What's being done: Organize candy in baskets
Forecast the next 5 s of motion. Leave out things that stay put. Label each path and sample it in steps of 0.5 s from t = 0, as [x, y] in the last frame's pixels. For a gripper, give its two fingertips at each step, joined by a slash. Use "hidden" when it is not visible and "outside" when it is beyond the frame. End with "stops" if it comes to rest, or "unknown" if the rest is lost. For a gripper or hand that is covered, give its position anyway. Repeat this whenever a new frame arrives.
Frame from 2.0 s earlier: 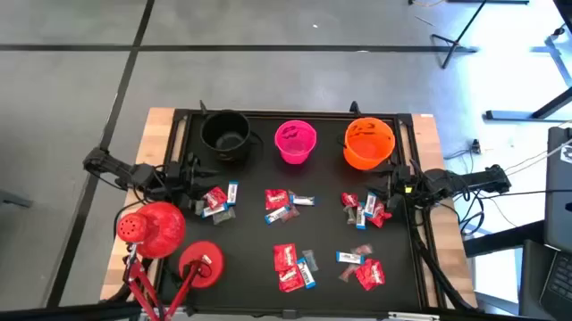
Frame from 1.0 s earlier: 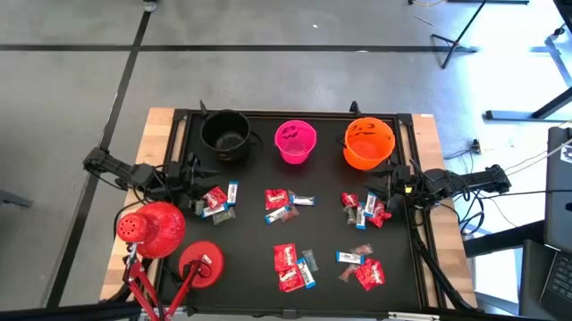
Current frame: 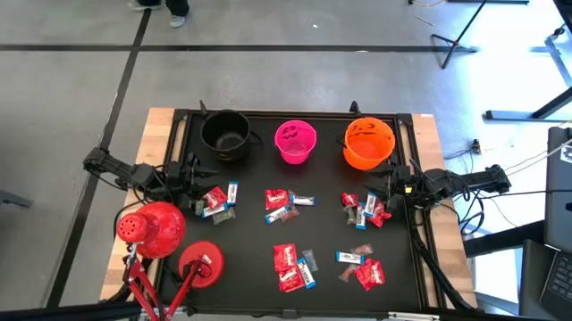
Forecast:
left gripper: [220, 172]/[215, 189] [220, 172]/[215, 189] [220, 172]/[215, 189] [220, 172]/[215, 189] [219, 172]/[215, 188] [218, 170]/[214, 187] [217, 169]/[213, 185] [216, 168]/[213, 184] [215, 160]/[213, 176] [217, 166]/[215, 181] [219, 177]/[216, 192]

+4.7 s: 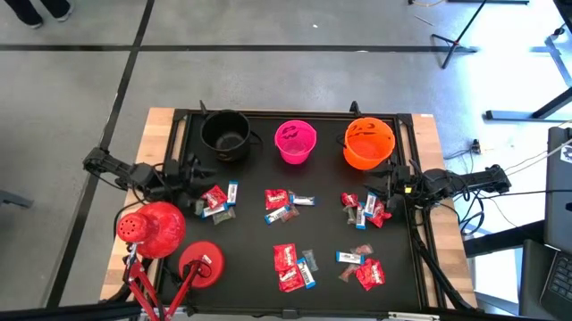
grey translucent candy packet: [223, 215] [223, 215] [223, 215] [223, 215] hidden hidden hidden hidden [256, 197] [270, 178] [281, 156]
left gripper: [218, 171]/[215, 186] [220, 181]/[217, 196] [222, 191]/[218, 207] [224, 202]/[219, 217] [226, 206]/[220, 220] [226, 210]/[222, 220] [230, 210]/[228, 214] [242, 203]/[240, 207] [253, 196]/[252, 200] [270, 175]/[269, 179] [282, 151]/[282, 155]

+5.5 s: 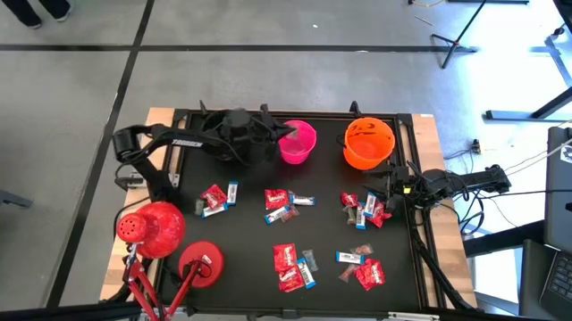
left gripper: [295, 128]/[295, 131] [294, 125]/[297, 133] [273, 135]/[275, 147] [253, 157]/[252, 169] [240, 179]/[238, 191] [232, 194]/[229, 206] [223, 195]/[220, 208] [221, 197]/[217, 210] [225, 197]/[222, 209] [231, 196]/[229, 205] [235, 196]/[235, 202]

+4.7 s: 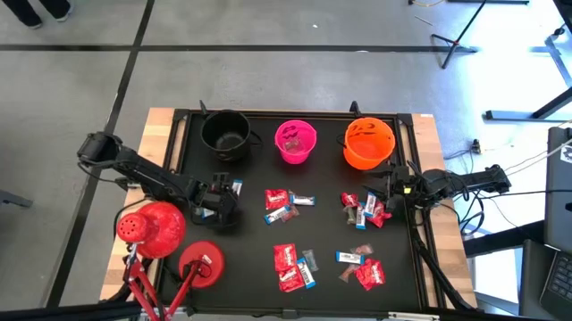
blue and white candy bar: [235, 191] [239, 192] [251, 184] [244, 156] [228, 129] [225, 127] [229, 146] stops
left gripper: [232, 195]/[232, 203] [236, 196]/[236, 201] [247, 190]/[248, 194] [240, 164]/[243, 167] [225, 136]/[228, 139] [223, 133]/[226, 136] [225, 128]/[230, 142] [215, 139]/[218, 153] [211, 155]/[211, 169] [215, 173]/[212, 188] [219, 188]/[215, 202]

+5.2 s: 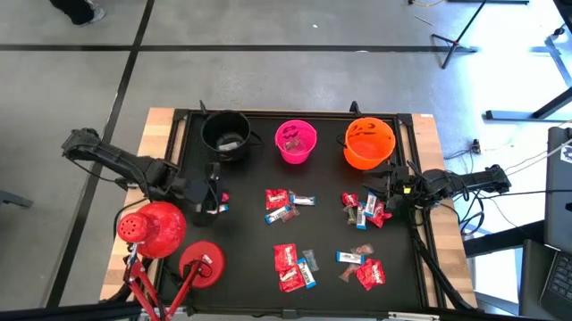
red candy packet: [214, 196] [214, 196] [214, 196] [214, 196] [214, 196] hidden hidden hidden hidden [253, 198] [274, 193]
left gripper: [220, 193]/[216, 207] [219, 197]/[213, 211] [217, 195]/[213, 210] [217, 191]/[215, 206] [214, 189]/[214, 205] [216, 191]/[215, 205] [217, 194]/[216, 205] [218, 198]/[218, 204] [227, 199]/[226, 204] [251, 198]/[250, 203] [272, 195]/[271, 200]

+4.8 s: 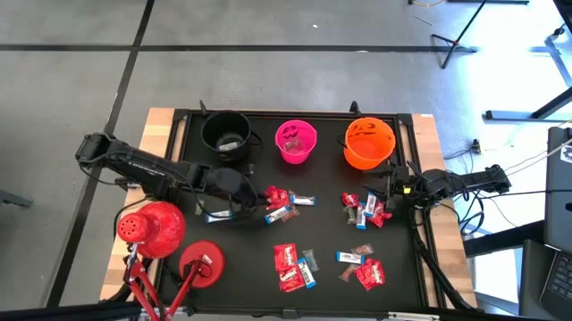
red candy packet: [271, 193] [278, 192] [282, 184] [283, 180] [284, 180] [284, 177] [285, 176] [285, 177] [285, 177] [284, 184] [283, 190]
left gripper: [270, 196]/[269, 201] [275, 194]/[274, 199] [279, 187]/[278, 192] [281, 184]/[280, 188] [281, 184]/[280, 188] [282, 182]/[281, 187] [282, 180]/[282, 185] [283, 182]/[282, 186] [283, 183]/[282, 187] [282, 188]/[281, 192] [281, 192]/[280, 197]
right gripper: [365, 171]/[364, 185] [365, 171]/[364, 185] [365, 169]/[364, 184] [369, 161]/[368, 175] [366, 158]/[364, 172] [356, 162]/[354, 176] [342, 165]/[340, 180] [308, 174]/[305, 190] [294, 172]/[291, 187] [291, 178]/[290, 190] [287, 184]/[288, 194]

